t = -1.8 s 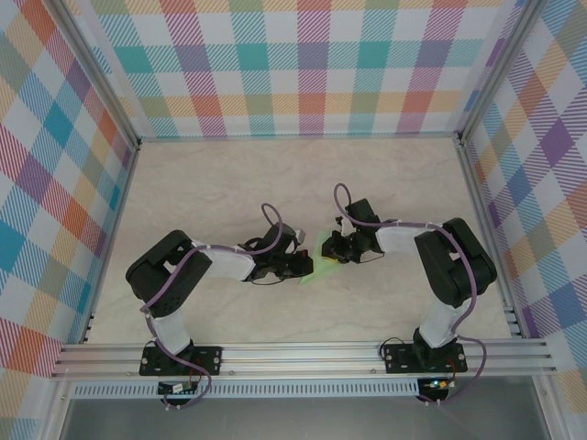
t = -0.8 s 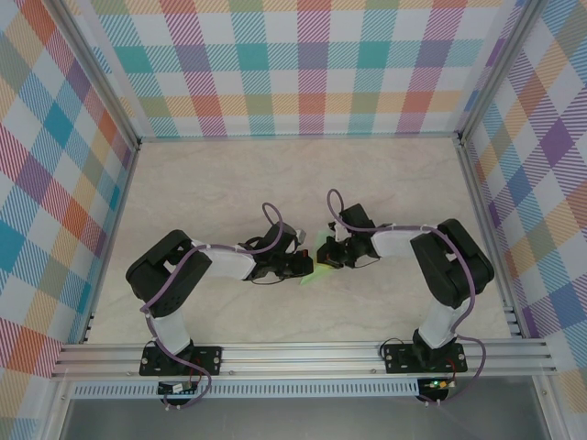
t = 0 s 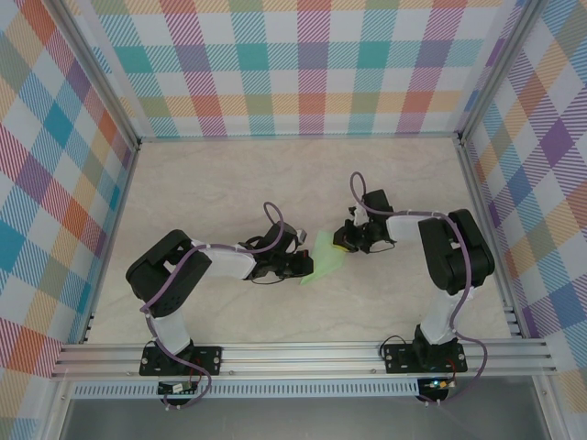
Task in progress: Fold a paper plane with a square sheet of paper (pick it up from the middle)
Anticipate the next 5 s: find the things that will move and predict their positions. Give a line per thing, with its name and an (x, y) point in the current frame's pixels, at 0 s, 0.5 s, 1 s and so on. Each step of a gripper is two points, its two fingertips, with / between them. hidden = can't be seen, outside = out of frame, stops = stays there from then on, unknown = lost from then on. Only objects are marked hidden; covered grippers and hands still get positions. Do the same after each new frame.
robot's right gripper: (334, 244)/(335, 244) (350, 221)/(352, 222) (325, 253)/(327, 253) (323, 253)/(324, 254) (340, 238)/(341, 238) (340, 230)/(341, 231) (319, 256)/(321, 257) stops

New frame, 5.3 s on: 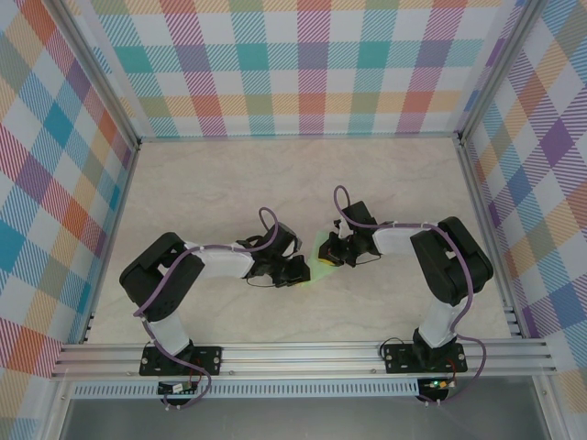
green folded paper: (327, 255) (325, 256) (324, 256) (323, 256) (323, 256) (323, 256) (322, 256) (321, 256) (321, 257) (320, 252) (315, 243)
robot's left gripper: (307, 281)/(309, 280) (305, 282)/(307, 282) (301, 286)/(303, 285) (294, 292)/(296, 292) (311, 271)/(312, 271) (310, 275)/(311, 275) (294, 294)/(295, 294) (288, 267)/(297, 265) (278, 260)/(298, 256) (267, 258)/(294, 250) (276, 249)/(294, 235)
robot's right gripper: (318, 259)/(319, 260) (318, 259)/(319, 259) (317, 259)/(318, 259) (317, 259)/(318, 259) (316, 259)/(317, 260) (316, 259)/(317, 260) (316, 259)/(317, 260) (316, 235)/(329, 242) (323, 244)/(335, 252) (318, 246)/(321, 248) (307, 221)/(308, 221)

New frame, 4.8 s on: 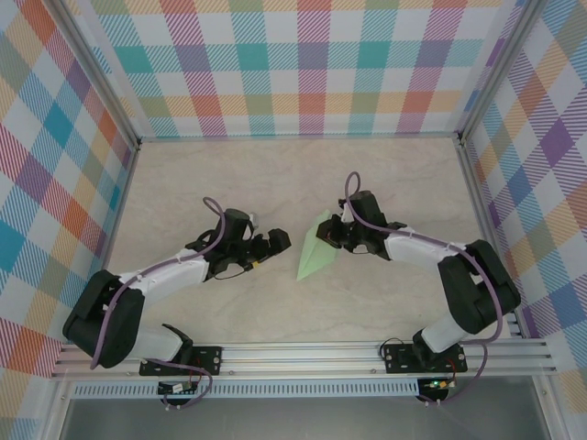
green folded paper: (318, 246) (311, 239) (303, 232) (283, 229) (246, 235) (262, 248) (275, 249) (280, 247) (280, 252) (294, 256) (303, 256)
robot's left gripper: (266, 256)/(289, 243) (287, 239)/(298, 225) (290, 228)/(294, 223) (286, 232)/(288, 230) (248, 228)/(252, 228) (258, 242)/(265, 244) (265, 239)/(289, 239) (213, 257)/(240, 244) (203, 263)/(229, 246) (209, 263)/(236, 247) (217, 260)/(242, 245)
robot's right gripper: (315, 235)/(316, 236) (299, 213)/(300, 214) (297, 215)/(298, 216) (305, 214)/(315, 222) (335, 234)/(359, 246) (348, 244)/(376, 255) (336, 250)/(361, 260) (271, 256)/(294, 258) (253, 255)/(274, 257) (265, 263)/(285, 262) (287, 255)/(309, 254)

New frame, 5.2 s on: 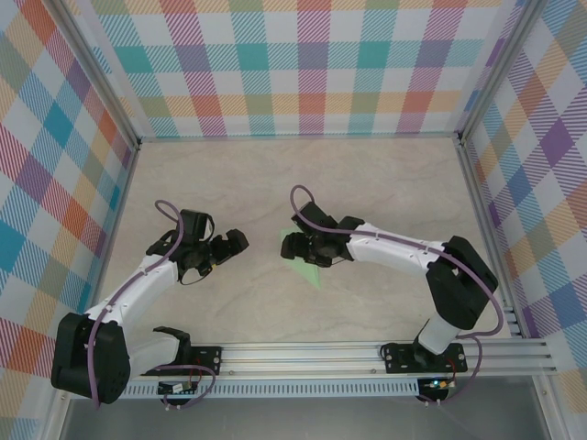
green folded paper: (303, 256) (303, 255) (303, 255) (304, 254) (302, 253) (301, 252) (301, 252) (295, 250) (280, 245) (265, 240) (257, 240)
robot's left gripper: (219, 260)/(244, 244) (226, 259)/(249, 243) (234, 259)/(255, 244) (256, 262)/(272, 250) (273, 262)/(286, 253) (280, 263)/(290, 256) (285, 259)/(293, 253) (289, 258)/(291, 257) (279, 248)/(279, 248) (255, 240)/(255, 240) (255, 252)/(256, 252)
robot's right gripper: (287, 253)/(310, 258) (287, 256)/(311, 263) (289, 253)/(312, 261) (295, 259)/(316, 267) (295, 258)/(314, 267) (298, 259)/(313, 266) (300, 260)/(313, 266) (301, 260)/(314, 265) (298, 248)/(317, 248) (295, 248)/(313, 243) (281, 252)/(296, 240)

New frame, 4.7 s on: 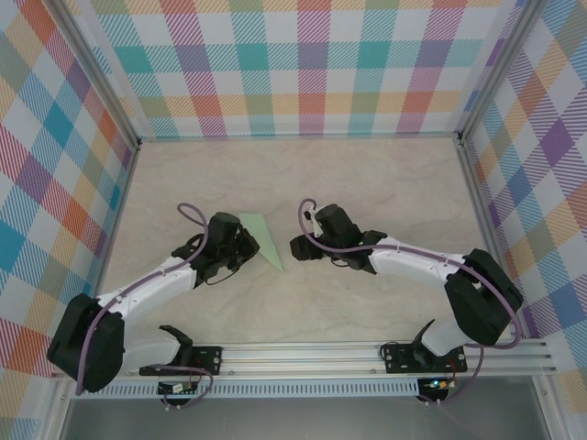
green folded paper: (259, 238) (256, 242) (254, 245) (254, 246) (258, 242) (255, 245) (252, 248) (253, 248) (254, 250) (254, 254) (254, 255)
robot's left gripper: (256, 246)/(256, 246) (253, 256)/(254, 256) (244, 265)/(245, 264) (246, 263)/(247, 262) (253, 254)/(253, 253) (250, 254)/(252, 252) (234, 248)/(245, 237) (229, 244)/(245, 231) (228, 255)/(246, 242) (235, 258)/(248, 250) (233, 267)/(241, 260)
robot's right gripper: (293, 246)/(311, 240) (272, 263)/(285, 248) (264, 274)/(274, 257) (256, 278)/(263, 262) (260, 271)/(268, 255) (262, 262)/(266, 255) (265, 268)/(267, 266) (270, 262)/(271, 261) (263, 261)/(265, 260) (259, 267)/(261, 266) (258, 268)/(261, 267)

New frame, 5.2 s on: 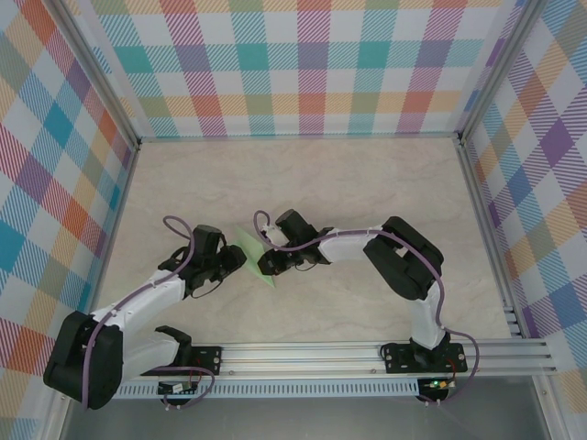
green folded paper: (254, 255) (256, 251) (254, 250) (254, 250) (259, 242) (271, 229) (276, 233) (270, 242) (271, 243) stops
robot's left gripper: (234, 263)/(242, 257) (235, 254)/(245, 247) (235, 259)/(243, 253) (235, 260)/(243, 254) (234, 258)/(243, 251) (230, 252)/(240, 243) (232, 254)/(243, 246) (234, 256)/(244, 247) (235, 255)/(245, 247) (241, 253)/(251, 246) (252, 243)/(260, 237)
robot's right gripper: (259, 270)/(261, 269) (258, 269)/(263, 267) (258, 258)/(264, 254) (258, 256)/(266, 253) (265, 250)/(265, 250) (288, 228)/(289, 228) (288, 242)/(288, 242) (276, 259)/(276, 258) (278, 253)/(278, 253) (282, 251)/(282, 251) (278, 254)/(279, 254)

